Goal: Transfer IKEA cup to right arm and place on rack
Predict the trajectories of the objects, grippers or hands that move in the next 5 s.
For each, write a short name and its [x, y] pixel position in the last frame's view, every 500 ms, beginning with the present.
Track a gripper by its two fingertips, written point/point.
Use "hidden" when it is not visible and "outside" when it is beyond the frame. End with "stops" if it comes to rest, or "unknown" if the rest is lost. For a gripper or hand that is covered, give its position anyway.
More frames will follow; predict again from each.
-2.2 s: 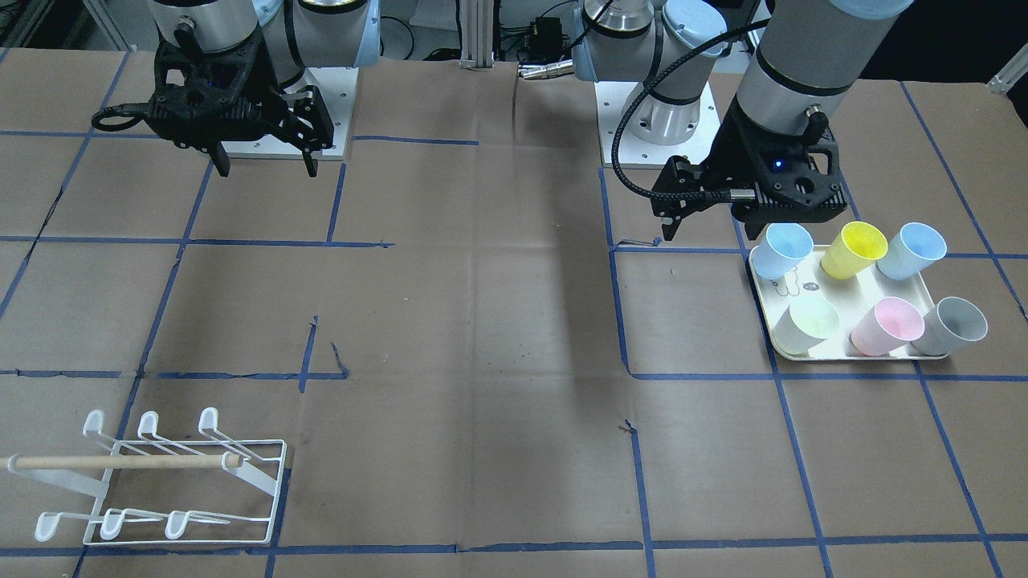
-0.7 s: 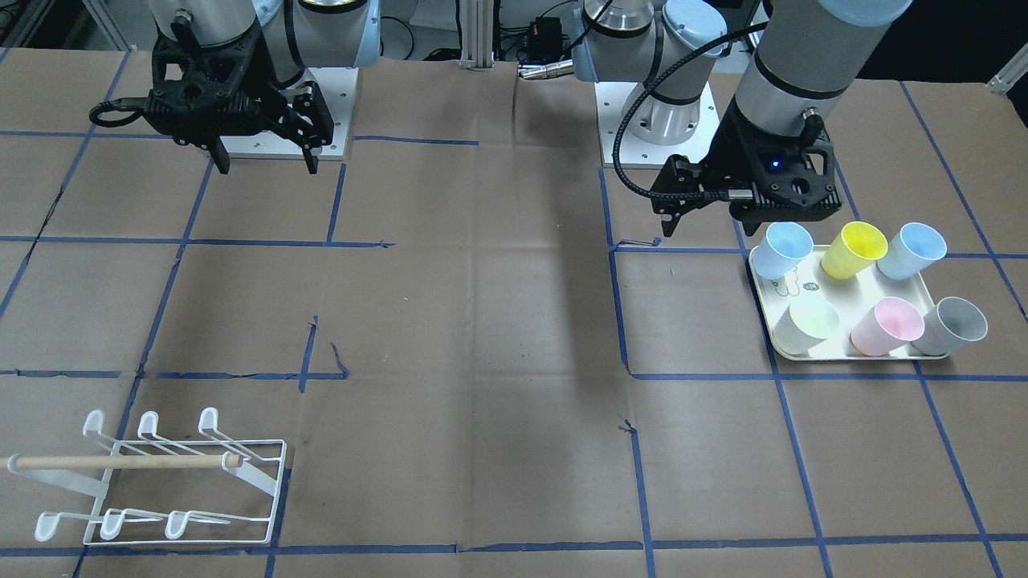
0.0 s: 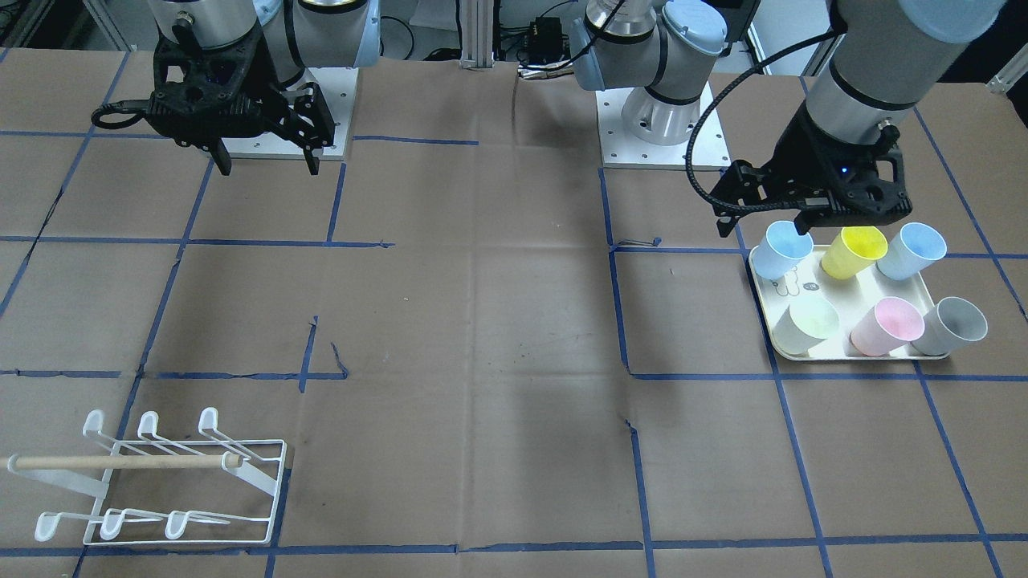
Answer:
white cup: [806, 326] [806, 326] [806, 326] [806, 326] [806, 326] [806, 326] [806, 326] [849, 313] [892, 301] [876, 313] [789, 348]
robot's left gripper: [821, 229]/[754, 230] [874, 231]/[812, 231] [856, 271]/[798, 272] [827, 300]/[774, 301] [814, 312]/[763, 312] [805, 315]/[761, 315] [788, 317]/[784, 317] [811, 310]/[810, 310] [877, 280]/[875, 280] [870, 307]/[868, 307] [787, 386]/[785, 385]
robot's right gripper: [313, 172]/[234, 172] [314, 172]/[235, 172] [315, 173]/[236, 173] [315, 173]/[236, 173] [315, 173]/[236, 173] [318, 173]/[240, 173] [326, 173]/[248, 175] [326, 173]/[249, 175] [326, 173]/[249, 175] [341, 177]/[263, 184] [393, 200]/[320, 222]

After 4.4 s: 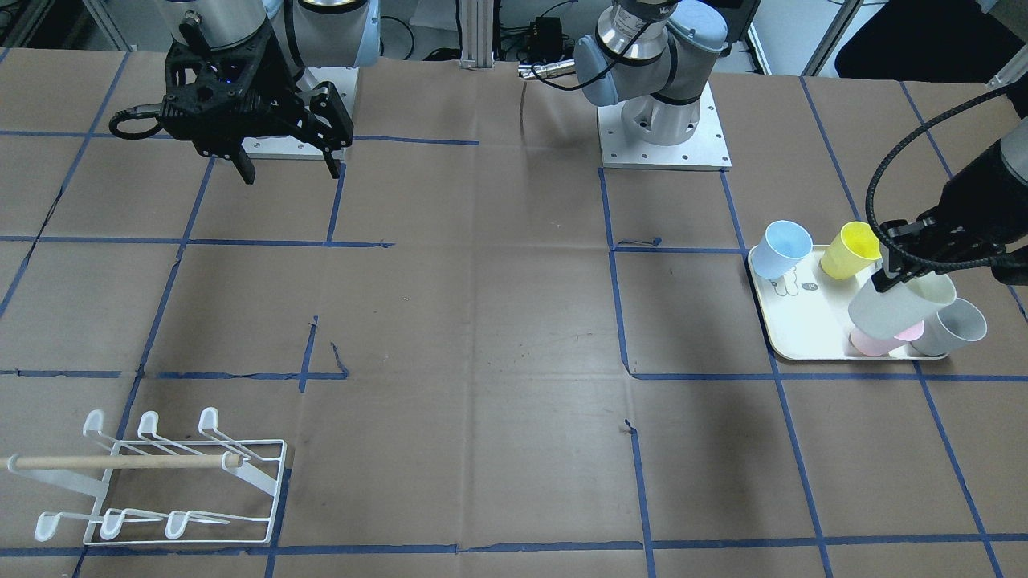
white cup: [901, 303] [814, 338] [726, 373] [643, 402] [593, 371] [534, 373] [500, 359] [484, 352] stops
robot's left gripper: [881, 285]/[879, 285] [817, 369]/[815, 369] [711, 408]/[709, 406] [624, 363]/[623, 361] [551, 324]/[549, 323] [521, 336]/[520, 334] [486, 324]/[485, 322] [472, 313]/[471, 312] stops
robot's right gripper: [332, 174]/[255, 179] [375, 192]/[300, 210] [432, 206]/[366, 238] [464, 199]/[413, 240] [454, 232]/[413, 264] [425, 260]/[404, 277] [412, 264]/[405, 287] [391, 303]/[399, 321] [404, 330]/[410, 335] [429, 338]/[431, 341] [451, 352]/[449, 353]

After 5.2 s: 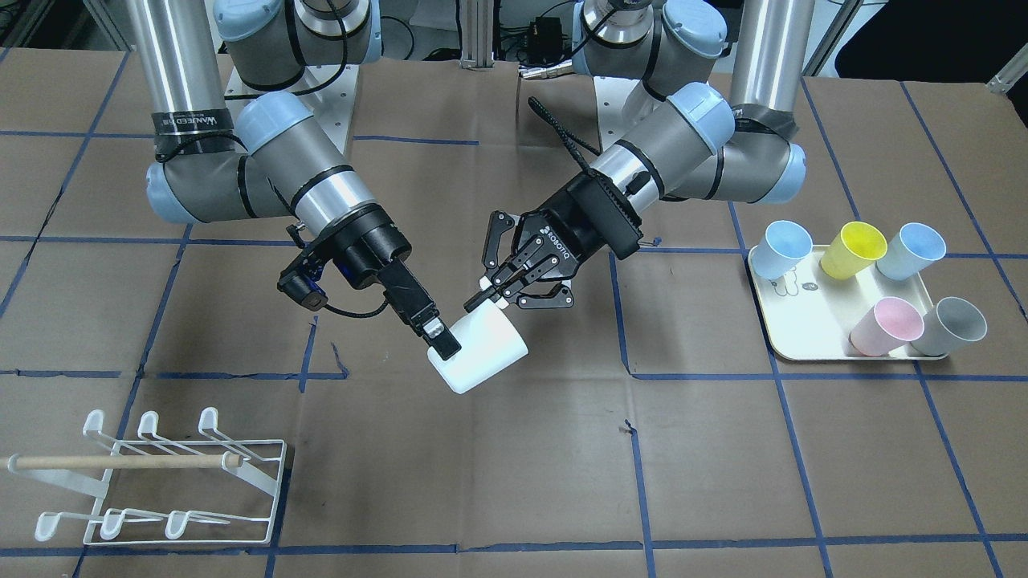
robot's left gripper: [467, 312]/[466, 310] [467, 311]/[465, 309] [467, 311]/[465, 309] [467, 311]/[465, 309] [466, 310]/[465, 309] [466, 310]/[465, 308] [467, 310]/[465, 308] [467, 310]/[465, 309] [467, 311]/[464, 307] [494, 323]/[453, 275] [541, 313]/[492, 257]
robot's right gripper: [453, 356]/[450, 357] [461, 365]/[458, 365] [472, 370]/[467, 369] stops

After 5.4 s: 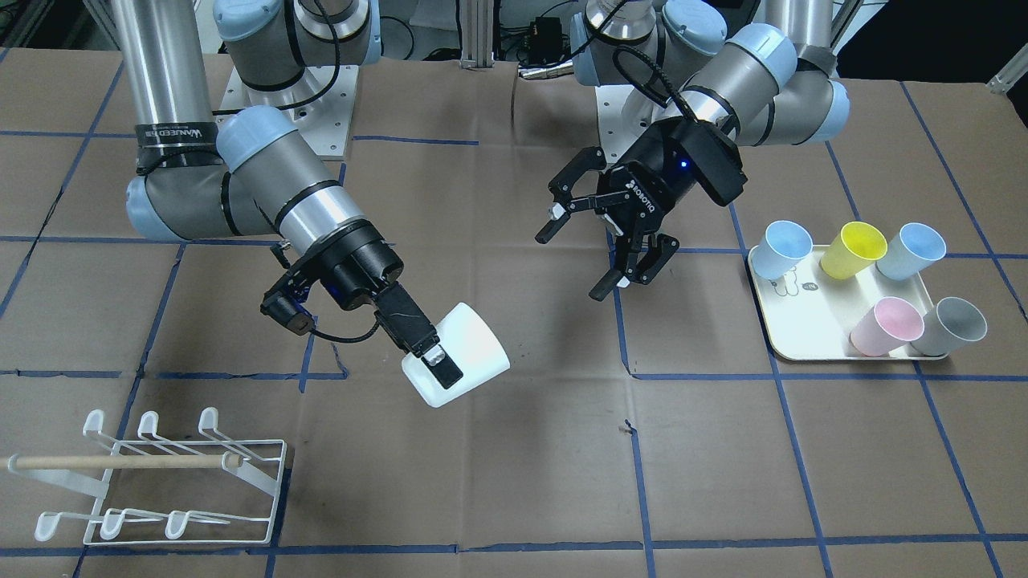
white cup: [456, 355] [367, 395] [280, 434] [201, 470] [122, 505] [126, 514] [134, 521] [143, 528] [151, 525] [161, 524] [172, 526]
robot's left gripper: [590, 297]/[541, 244] [642, 323]/[591, 287] [688, 335]/[627, 326] [723, 286]/[650, 289] [726, 260]/[652, 260] [721, 231]/[650, 233] [745, 210]/[673, 210] [810, 197]/[745, 194] [822, 192]/[765, 190] [822, 201]/[766, 200] [803, 228]/[751, 228]
robot's right gripper: [457, 380]/[454, 382] [396, 402]/[371, 422] [307, 442]/[249, 465] [219, 485]/[145, 495] [159, 522]/[80, 528] [120, 546]/[42, 549] [139, 551]/[63, 554] [166, 550]/[94, 555] [181, 544]/[112, 549] [192, 538]/[110, 544] [189, 534]/[92, 541]

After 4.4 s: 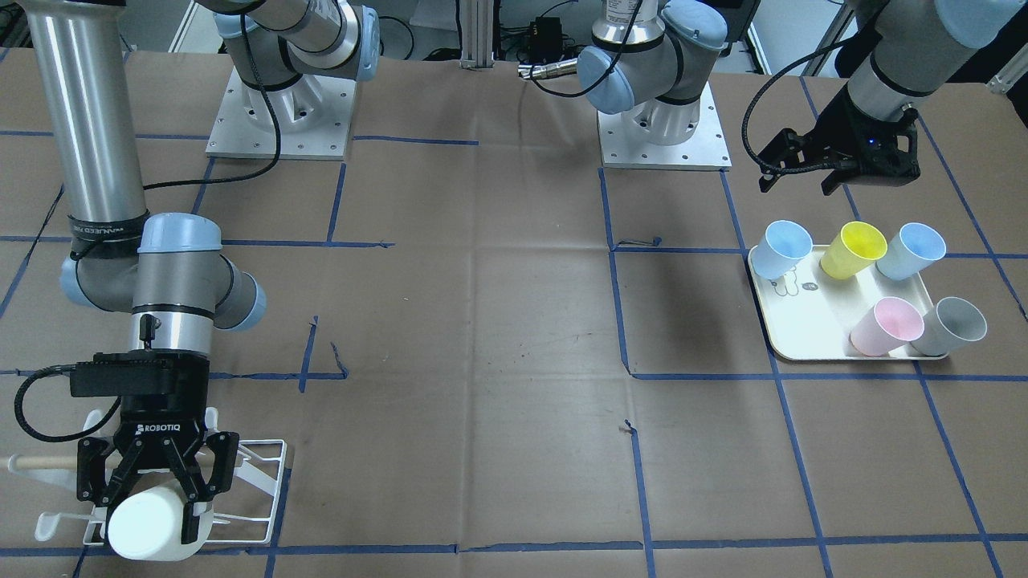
white cup: [157, 523] [168, 525] [180, 527] [190, 528] stops
light blue cup: [781, 250] [781, 250] [781, 250] [781, 250] [781, 250] [784, 253] [837, 294] [890, 334] [879, 370] [790, 401] [703, 425]
robot's left gripper: [822, 194]/[766, 192] [807, 222]/[754, 222] [793, 245]/[743, 245] [784, 245]/[735, 244] [781, 241]/[749, 242] [782, 245]/[780, 245] [848, 245]/[846, 245] [897, 282]/[895, 282] [862, 363]/[860, 363] [780, 395]/[777, 394] [681, 389]/[679, 387]
robot's right gripper: [185, 542]/[115, 547] [193, 535]/[98, 541] [184, 523]/[80, 531] [243, 468]/[132, 485] [285, 419]/[189, 442] [334, 388]/[265, 419] [370, 369]/[327, 404] [399, 349]/[380, 378] [403, 310]/[400, 338] stops

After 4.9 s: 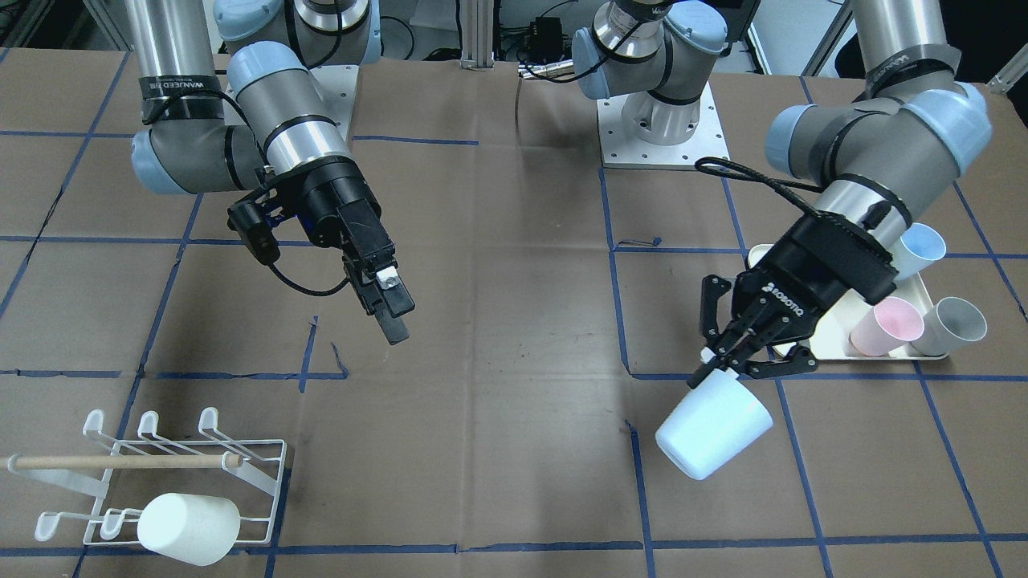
light blue cup: [713, 427] [634, 413] [555, 399] [483, 386] [476, 375] [472, 367] stops
robot's left gripper: [695, 390]/[693, 388] [620, 396]/[618, 394] [524, 368]/[522, 366] [464, 344]/[462, 342] [460, 335]/[458, 333] stops
robot's right gripper: [403, 314]/[401, 339] [400, 315]/[398, 340] [397, 317]/[396, 341] [397, 320]/[400, 341] [400, 347]/[410, 358] [416, 360]/[423, 370] [438, 369]/[442, 378] [454, 372]/[458, 380] [460, 379]/[463, 386] [463, 386]/[466, 392] [466, 388]/[468, 393]

